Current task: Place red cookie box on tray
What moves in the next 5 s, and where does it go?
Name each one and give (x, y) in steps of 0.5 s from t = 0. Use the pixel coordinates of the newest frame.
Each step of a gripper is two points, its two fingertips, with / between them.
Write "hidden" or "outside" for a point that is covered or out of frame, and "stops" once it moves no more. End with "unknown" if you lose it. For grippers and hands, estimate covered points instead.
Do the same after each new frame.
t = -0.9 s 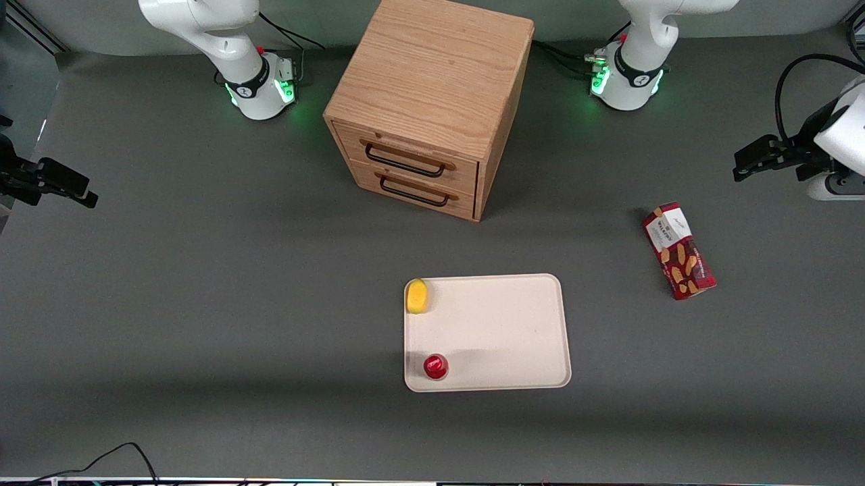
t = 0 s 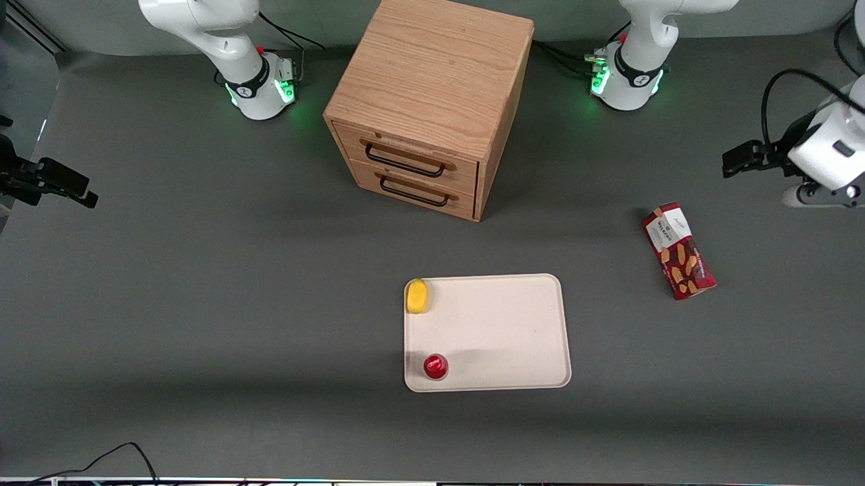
red cookie box: (679, 251) (679, 251) (679, 251) (673, 249) (650, 240) (628, 231) (599, 246) (564, 283) (530, 320) stops
right gripper: (723, 157)/(724, 174) (688, 203)/(691, 217) (671, 233)/(678, 244) (660, 245)/(672, 256) (638, 238)/(652, 249) (616, 231)/(631, 242) (587, 247)/(603, 257) (552, 284)/(568, 291) (517, 320)/(534, 326) (531, 306)/(542, 313) (547, 287)/(554, 297)

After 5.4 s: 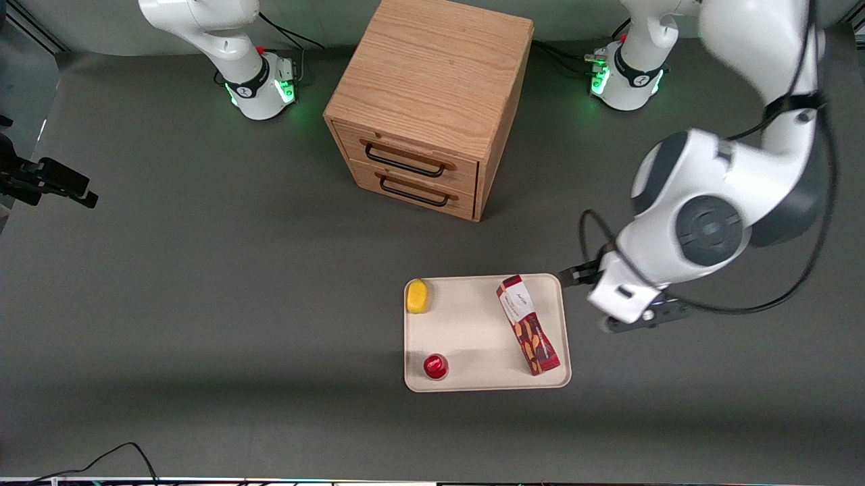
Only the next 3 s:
right gripper: (561, 273)/(564, 283) (632, 227)/(633, 242) (703, 181)/(703, 200) (747, 153)/(745, 174) stops

